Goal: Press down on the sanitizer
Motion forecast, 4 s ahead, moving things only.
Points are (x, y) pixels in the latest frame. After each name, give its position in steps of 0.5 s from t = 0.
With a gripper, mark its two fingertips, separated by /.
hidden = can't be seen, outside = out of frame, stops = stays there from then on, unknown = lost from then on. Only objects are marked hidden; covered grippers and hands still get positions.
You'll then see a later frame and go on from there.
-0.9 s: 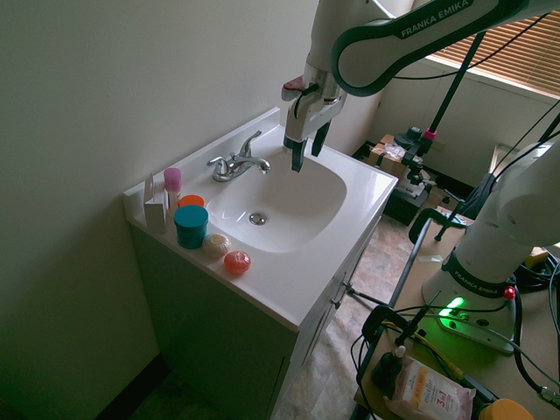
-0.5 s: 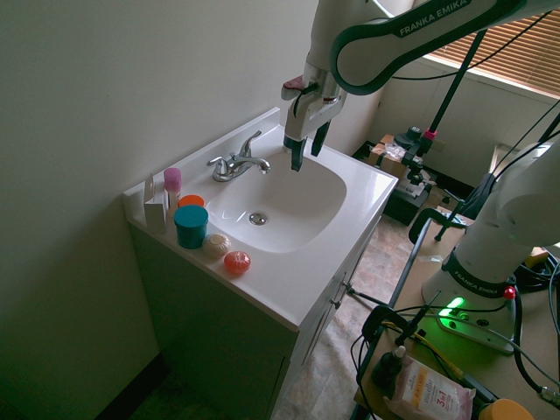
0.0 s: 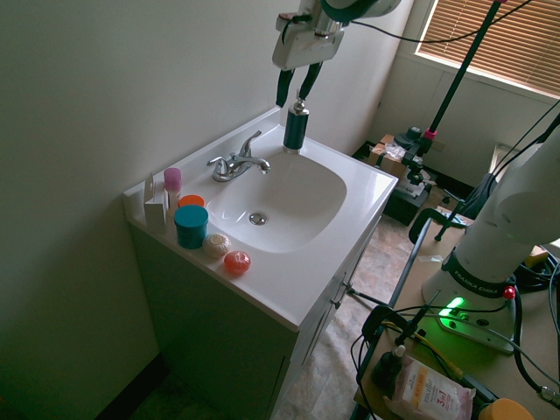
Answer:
robot gripper: (280, 107)/(302, 99) (280, 78)/(298, 76) (290, 80)/(300, 79) (300, 84)/(303, 85) (304, 89)/(306, 89) (302, 95)/(305, 95) (301, 92)/(304, 92) (305, 102)/(310, 100) (310, 114)/(318, 111)

